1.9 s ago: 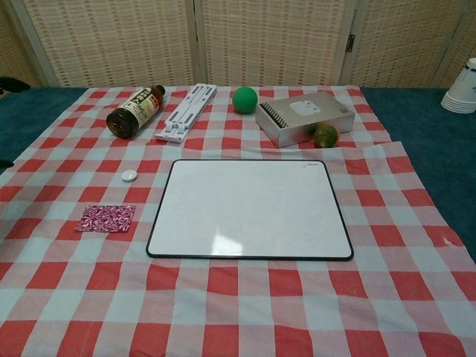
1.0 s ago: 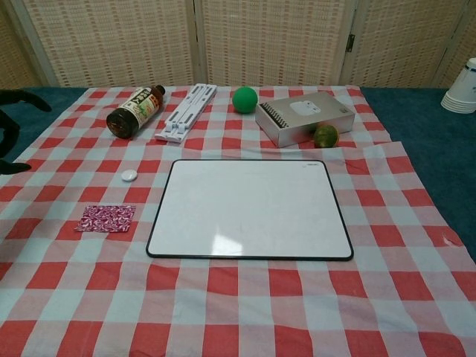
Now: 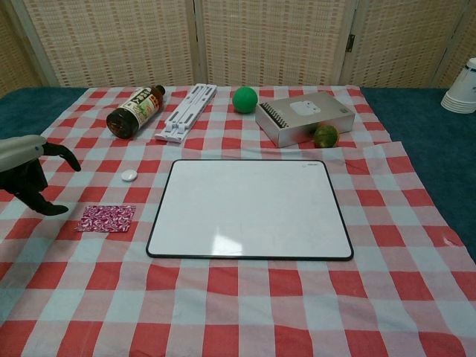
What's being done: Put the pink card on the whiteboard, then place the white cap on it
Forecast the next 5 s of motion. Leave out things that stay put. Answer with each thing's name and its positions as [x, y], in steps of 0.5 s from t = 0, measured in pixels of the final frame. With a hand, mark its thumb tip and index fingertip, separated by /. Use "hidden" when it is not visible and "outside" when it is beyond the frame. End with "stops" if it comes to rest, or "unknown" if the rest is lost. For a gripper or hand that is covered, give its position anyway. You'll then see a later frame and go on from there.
pink patterned card: [106, 219] [106, 219] [106, 219] [106, 219] [106, 219] [106, 219] [106, 219] [105, 220] [115, 199] [169, 189] [210, 189]
robot hand: [67, 210]/[79, 170] [86, 227]/[100, 187] [96, 234]/[111, 195] [101, 237]/[116, 199] [102, 236]/[116, 200] [99, 235]/[112, 200] [97, 236]/[109, 205] [97, 235]/[106, 207] [105, 213]/[114, 186] [160, 201]/[169, 176] [202, 201]/[209, 176]

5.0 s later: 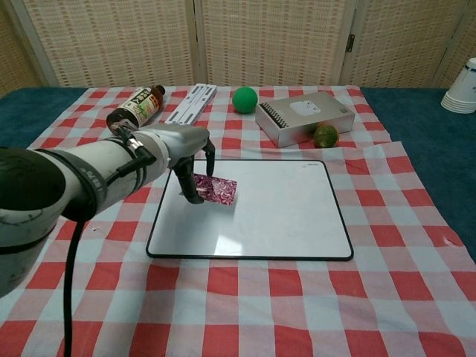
pink patterned card: [210, 189] [222, 184] [231, 190] [230, 198] stops
robot hand: [202, 201]/[209, 176] [214, 196]/[220, 172] [224, 202]/[230, 173] [188, 176]/[197, 135] [119, 157]/[124, 131] [88, 178]/[92, 160] [109, 170]/[112, 152] [117, 179]/[121, 160] [122, 181]/[127, 162] [126, 184]/[130, 165] [126, 186]/[129, 169]

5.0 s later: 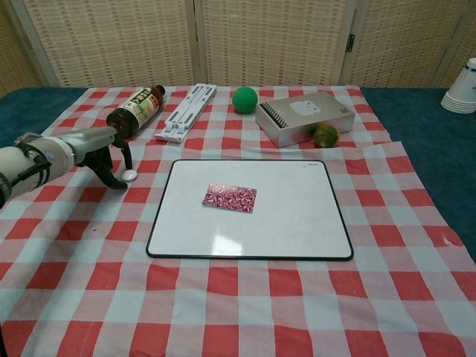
round white cap: [129, 176] [129, 176] [141, 173] [168, 171] [206, 178] [223, 186] [234, 186] [235, 190] [231, 195] stops
robot hand: [126, 186]/[129, 169] [125, 181]/[128, 169] [137, 179]/[140, 167] [165, 178]/[167, 165] [202, 185]/[204, 171] [220, 194]/[221, 178] [231, 194]/[232, 178] [233, 198]/[233, 182] [228, 194]/[230, 176] [162, 142]/[164, 125] [65, 141]/[67, 77]

